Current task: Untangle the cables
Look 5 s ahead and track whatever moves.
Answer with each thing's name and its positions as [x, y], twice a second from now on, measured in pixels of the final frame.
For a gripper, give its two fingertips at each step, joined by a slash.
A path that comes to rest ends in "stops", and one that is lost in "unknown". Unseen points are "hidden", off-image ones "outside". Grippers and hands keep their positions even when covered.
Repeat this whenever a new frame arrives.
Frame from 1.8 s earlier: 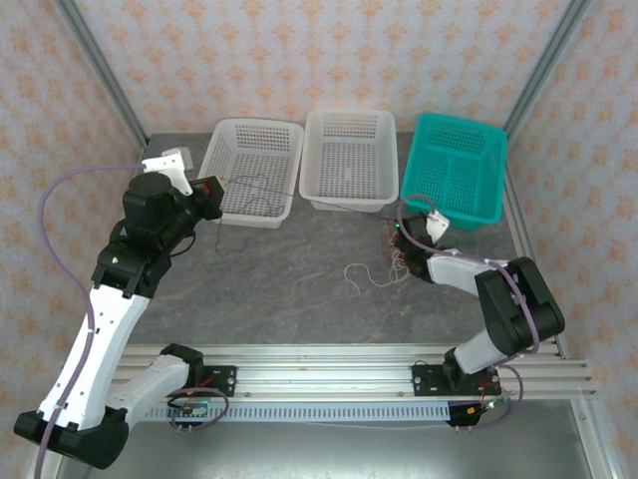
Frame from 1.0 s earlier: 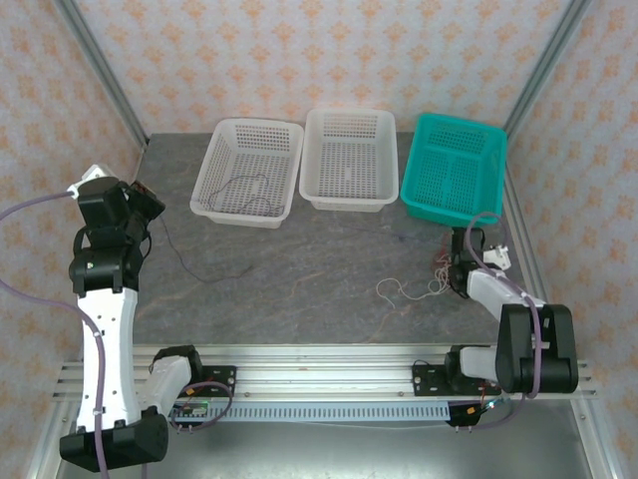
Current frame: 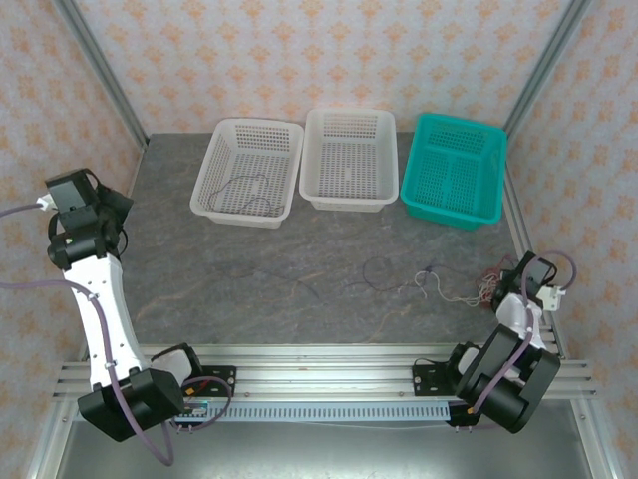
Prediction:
purple cable: [349, 279] [367, 286] [367, 286] [367, 286] [367, 286] [360, 287] [332, 276] [295, 257] [274, 212] [259, 122] [241, 94]
purple cable: [459, 275] [431, 260] [429, 257] [427, 257] [427, 257] [426, 260] [427, 267] [417, 267] [397, 259] stops
white cable: [451, 290] [436, 278] [432, 274] [431, 275] [431, 275] [430, 279] [431, 289] [427, 297] [416, 297] stops
white cable: [487, 289] [462, 267] [456, 259] [454, 260] [454, 260] [455, 265] [460, 276] [452, 273] [431, 262] [426, 262] [425, 262]
red cable: [492, 279] [458, 255] [451, 247] [449, 247] [449, 248] [451, 254] [458, 265] [450, 266] [427, 258] [422, 257] [421, 257]
robot's left gripper: [112, 205]/[112, 205] [204, 178]/[204, 178] [345, 253]/[353, 255] [365, 272]/[379, 273] [370, 276]/[382, 276] [372, 277]/[373, 277] [309, 224]/[309, 224] [276, 219]/[276, 219] [270, 189]/[270, 189] [218, 51]/[218, 51] outside
robot's right gripper: [513, 287]/[513, 288] [480, 255]/[481, 256] [471, 242]/[471, 243] [470, 243]/[470, 244] [469, 246]/[469, 247] [469, 245]/[470, 246] [480, 265]/[480, 266] [458, 255]/[463, 261] [433, 229]/[445, 239] [428, 232]/[438, 241] [427, 234]/[437, 243]

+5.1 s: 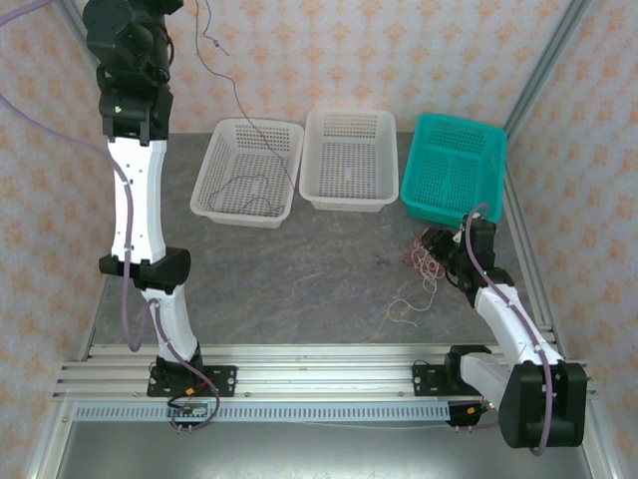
purple cable: [237, 88] [252, 135] [261, 184] [261, 184] [261, 183] [261, 180] [259, 176] stops
purple cable: [244, 197] [244, 197] [244, 197] [244, 197] [244, 195] [243, 191] [242, 187] stops
robot's left gripper: outside [182, 41]/[182, 41] [199, 129]/[216, 124] [227, 149]/[252, 146] [275, 239]/[298, 245] [263, 216]/[288, 218] [282, 217]/[306, 219] [269, 216]/[297, 219] [246, 139]/[264, 129] [274, 166]/[281, 151] [285, 157]/[289, 143]

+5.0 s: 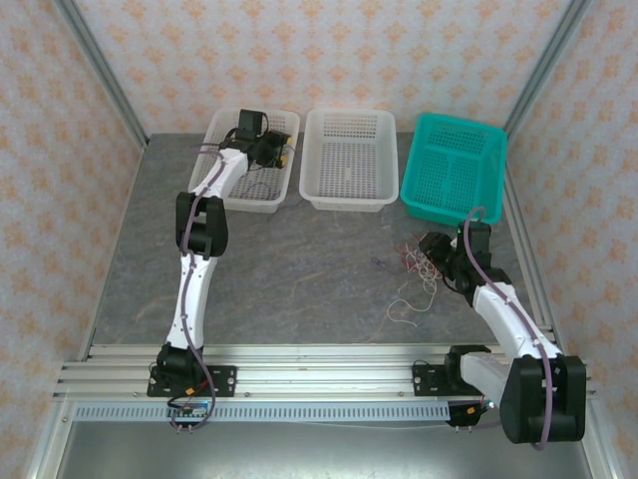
purple cable: [257, 172] [259, 172] [251, 138] [250, 165] [252, 171] stops
purple cable: [393, 259] [393, 259] [393, 259] [393, 259] [390, 253] [387, 246] [387, 244] [380, 228] [334, 178] [242, 115] [244, 142]
white cable: [421, 263] [421, 263] [421, 263] [421, 263] [415, 264] [411, 263] [410, 262] [410, 269] [411, 279] stops
red cable: [419, 259] [419, 259] [419, 259] [419, 259] [415, 262] [412, 264] [412, 264] [411, 269] [409, 275] stops
robot's left gripper: [285, 157]/[289, 142] [287, 152]/[287, 152] [232, 84]/[232, 84] [229, 138]/[234, 127] [223, 116]/[249, 103] [340, 261]/[359, 284] [380, 244]/[397, 263] [381, 232]/[381, 232] [314, 139]/[314, 139] [220, 21]/[220, 21] [234, 83]/[240, 80]
robot's right gripper: [425, 242]/[434, 251] [425, 242]/[434, 252] [425, 242]/[435, 252] [426, 242]/[435, 251] [414, 238]/[416, 239] [401, 235]/[401, 235] [401, 233]/[401, 233] [407, 238]/[414, 244] [407, 256]/[418, 264] [408, 254]/[419, 263] [410, 249]/[421, 258]

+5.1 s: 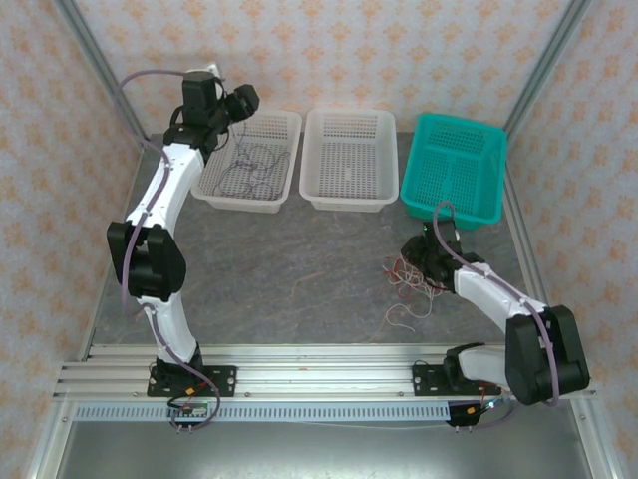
white cable: [409, 304] [409, 304] [406, 305] [382, 292] [368, 282] [366, 280] [365, 280] [364, 276] [357, 261] [321, 237] [267, 218]
white cable: [410, 276] [411, 275] [402, 273] [383, 257] [381, 249] [382, 249] [382, 250] [386, 251] [405, 251] [407, 253] [414, 272]
red cable: [409, 275] [409, 275] [401, 272] [383, 256] [385, 252] [386, 252] [387, 252] [391, 252] [410, 257] [420, 257] [427, 271]
robot's left gripper: [231, 101]/[250, 93] [222, 104]/[252, 96] [306, 228]/[333, 234] [311, 255]/[336, 259] [345, 292]/[368, 299] [339, 275]/[351, 282] [346, 280]/[350, 282] [343, 281]/[348, 285] [328, 269]/[328, 269] [263, 212]/[263, 212] [221, 198]/[221, 198]
robot's right gripper: [409, 249]/[420, 258] [422, 240]/[433, 252] [411, 265]/[429, 278] [385, 260]/[386, 261] [390, 255]/[390, 256] [391, 255]/[392, 255] [391, 254]/[392, 256] [391, 253]/[393, 257] [414, 254]/[417, 261] [449, 266]/[451, 274] [460, 259]/[464, 272]

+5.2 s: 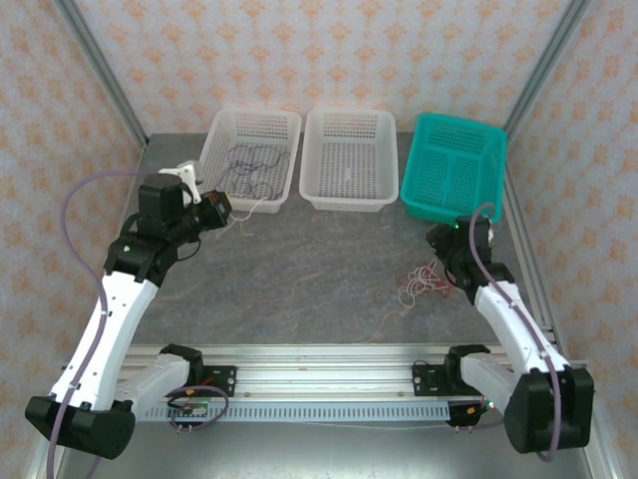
white cable: [242, 212] [273, 113] [309, 65] [333, 147] [339, 174] stops
white cable: [420, 284] [420, 284] [420, 284] [420, 284] [420, 284] [402, 281] [384, 278] [384, 275] [369, 266] [355, 257] [316, 259]
red cable: [430, 281] [430, 281] [430, 281] [430, 281] [429, 281] [407, 278] [387, 275] [392, 274] [405, 276] [418, 278] [379, 284]
robot's left gripper: [227, 199]/[227, 199] [215, 75]/[215, 75] [294, 25]/[294, 25] [314, 124]/[335, 118] [301, 142]/[328, 144] [318, 264]/[341, 269] [334, 282]/[355, 287] [366, 293]/[381, 300] [355, 272]/[355, 272] [265, 233]/[265, 233] [223, 232]/[223, 232]
robot's right gripper: [437, 234]/[449, 249] [422, 218]/[436, 231] [424, 220]/[437, 233] [429, 227]/[444, 241] [443, 250]/[460, 269] [405, 265]/[409, 270] [395, 261]/[395, 261] [399, 261]/[399, 262] [418, 262]/[418, 267] [458, 273]/[458, 279] [473, 280]/[474, 286]

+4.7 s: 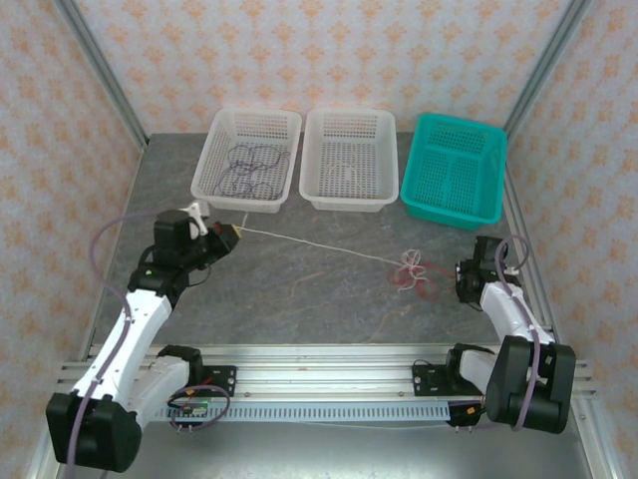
white cable: [349, 253] [294, 262] [297, 257] [301, 252] [304, 246] [394, 243] [371, 236] [362, 226] [362, 226] [357, 244] [414, 246]
red cable: [424, 278] [349, 288] [359, 277] [370, 266] [380, 255] [416, 255] [393, 242] [380, 229] [378, 228] [391, 234] [453, 249]
robot's left gripper: [238, 232]/[238, 232] [224, 233]/[224, 233] [227, 243]/[227, 243] [224, 244]/[224, 243] [191, 253]/[191, 253] [208, 270]/[208, 270] [278, 270]/[284, 270] [310, 244]/[330, 255] [341, 230]/[342, 231] [322, 239]/[322, 239] [277, 241]/[277, 241]
robot's right gripper: [463, 275]/[464, 281] [459, 262]/[462, 273] [335, 272]/[356, 264] [331, 297]/[344, 284] [387, 253]/[387, 253] [414, 253]/[414, 253] [391, 230]/[391, 230] [382, 215]/[382, 215] [380, 215]/[380, 215] [406, 229]/[410, 232] [460, 259]/[462, 262]

